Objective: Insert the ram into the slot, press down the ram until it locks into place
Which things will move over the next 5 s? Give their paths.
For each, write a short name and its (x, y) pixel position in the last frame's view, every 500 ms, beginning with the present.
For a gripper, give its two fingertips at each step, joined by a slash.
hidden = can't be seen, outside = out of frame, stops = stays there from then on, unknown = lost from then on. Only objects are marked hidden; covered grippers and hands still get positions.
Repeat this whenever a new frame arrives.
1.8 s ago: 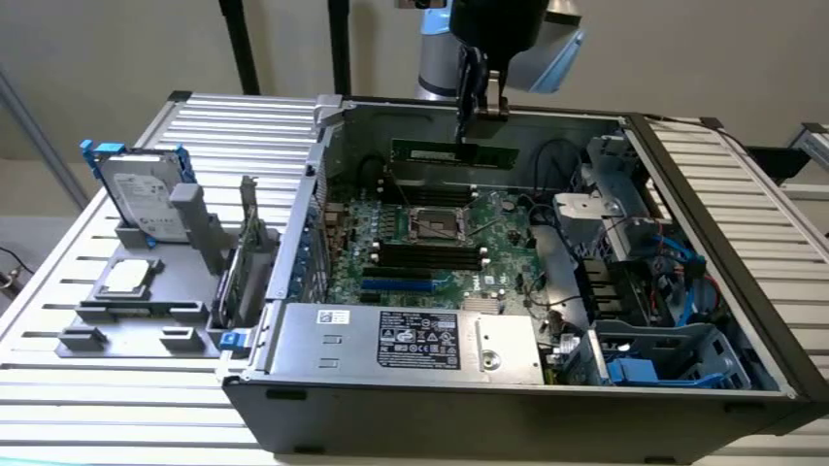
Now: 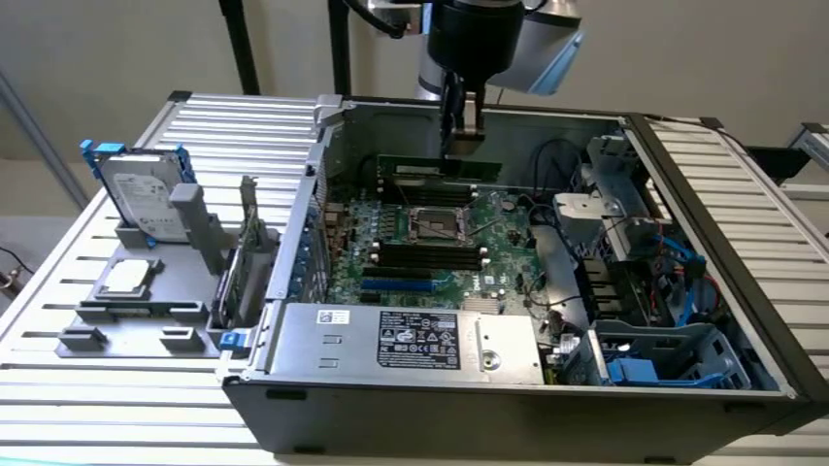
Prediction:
green RAM stick: (439, 170) (436, 175) (435, 181) (434, 188) (433, 194) (433, 201) (432, 209) (431, 217) (431, 225) (431, 230) (431, 233)
black robot gripper: (451, 170)/(449, 163) (448, 175)/(447, 169) (446, 181)/(445, 175) (444, 188)/(443, 181) (444, 194)/(442, 188) (443, 201)/(442, 194) (443, 209)/(441, 203) (442, 217)/(440, 211) (441, 225)/(440, 218) (440, 230)/(439, 224) (440, 233)/(439, 227)

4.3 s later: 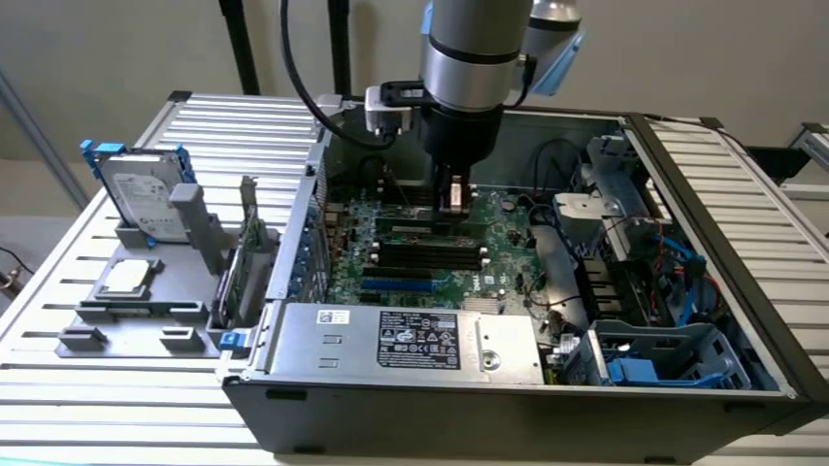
green RAM stick: (431, 229) (431, 232) (431, 235) (430, 238) (430, 241) (430, 241) stops
black robot gripper: (440, 229)/(439, 223) (440, 232)/(439, 226) (440, 235)/(439, 229) (440, 238)/(439, 232) (440, 241)/(439, 235) (440, 242)/(439, 236) (439, 243)/(439, 237) stops

